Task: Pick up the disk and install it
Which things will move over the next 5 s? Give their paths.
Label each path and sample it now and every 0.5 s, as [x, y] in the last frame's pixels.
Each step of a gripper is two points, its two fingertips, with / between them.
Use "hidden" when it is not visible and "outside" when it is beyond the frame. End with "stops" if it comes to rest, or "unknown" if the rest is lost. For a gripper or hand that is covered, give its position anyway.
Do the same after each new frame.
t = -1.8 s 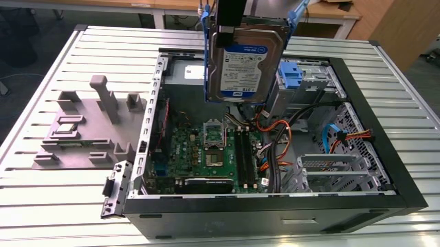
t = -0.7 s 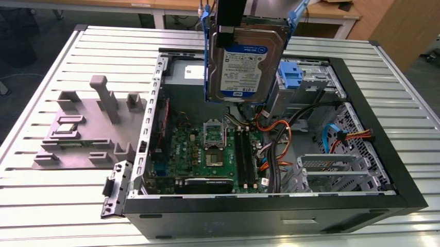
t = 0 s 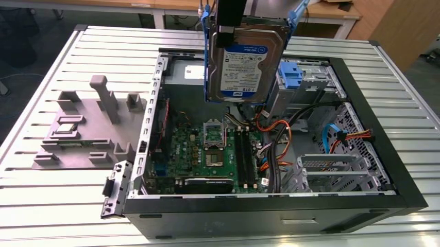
hard disk in blue caddy: [246, 61] [247, 64] [248, 66] [249, 69] [249, 72] [253, 74] [260, 77] [266, 80] [272, 83] [274, 87] [275, 88]
black robot gripper: [225, 47]/[225, 39] [225, 49]/[225, 42] [226, 52]/[226, 44] [226, 56]/[226, 48] [227, 59]/[227, 51] [231, 62]/[231, 54] [239, 64]/[238, 56] [246, 67]/[245, 58] [253, 70]/[251, 62] [254, 75]/[253, 66] [254, 76]/[253, 67]

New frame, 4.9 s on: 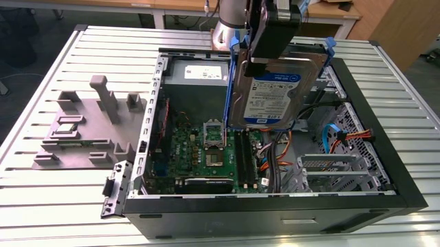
hard disk in blue caddy: [275, 88] [275, 88] [276, 90] [282, 94] [290, 99] [295, 103] [300, 106] [305, 109] [310, 112] [314, 115] [322, 119]
black robot gripper: [254, 76]/[253, 67] [254, 76]/[253, 67] [255, 78]/[253, 69] [261, 83]/[259, 74] [270, 89]/[268, 80] [276, 92]/[273, 83] [282, 96]/[279, 87] [287, 100]/[284, 90] [292, 104]/[289, 94] [297, 108]/[294, 97] [306, 111]/[302, 101]

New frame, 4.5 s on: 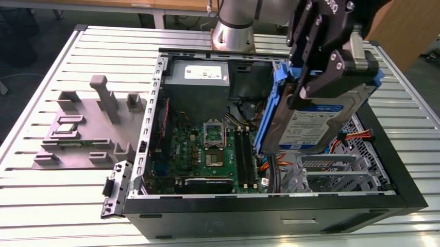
hard disk in blue caddy: [314, 115] [322, 119] [330, 122] [338, 125] [347, 127] [356, 128] [365, 130] [366, 132] stops
black robot gripper: [297, 108]/[294, 97] [306, 111]/[302, 101] [315, 115]/[311, 104] [324, 119]/[320, 108] [335, 121]/[330, 110] [347, 123]/[341, 112] [356, 125]/[350, 114] [357, 128]/[351, 117] stops

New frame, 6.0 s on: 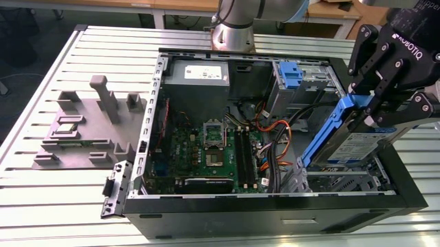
hard disk in blue caddy: [365, 134] [365, 135] [364, 137] [363, 138] [362, 139] [360, 141] [358, 143] [356, 145] [354, 147] [352, 149] [350, 151]
black robot gripper: [355, 131]/[350, 120] [355, 132]/[350, 121] [354, 134]/[349, 123] [353, 135]/[348, 124] [352, 136]/[347, 125] [351, 138]/[345, 127] [349, 140]/[343, 129] [346, 143]/[341, 132] [344, 145]/[339, 134] [342, 148]/[337, 137] [340, 150]/[335, 140]

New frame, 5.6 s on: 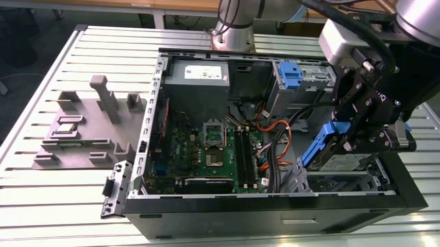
hard disk in blue caddy: [347, 154] [345, 156] [342, 158] [340, 160] [338, 162] [337, 163] [337, 163] [331, 169] [324, 177] stops
black robot gripper: [338, 153]/[333, 143] [336, 155]/[331, 145] [333, 158]/[329, 148] [331, 161]/[327, 150] [329, 163]/[325, 152] [328, 163]/[324, 154] [328, 164]/[324, 154] [329, 165]/[323, 151] [329, 167]/[321, 148] [328, 165]/[322, 151] [326, 159]/[324, 155]

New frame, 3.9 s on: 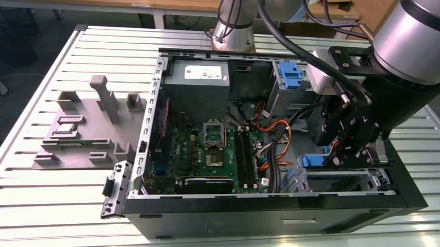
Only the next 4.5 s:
black robot gripper: [329, 167]/[321, 148] [328, 166]/[322, 151] [327, 161]/[323, 154] [325, 158]/[324, 156] [325, 158]/[325, 156] [325, 158]/[325, 156] [325, 158]/[325, 156] [328, 157]/[327, 156] [331, 156]/[330, 154] [334, 152]/[333, 151]

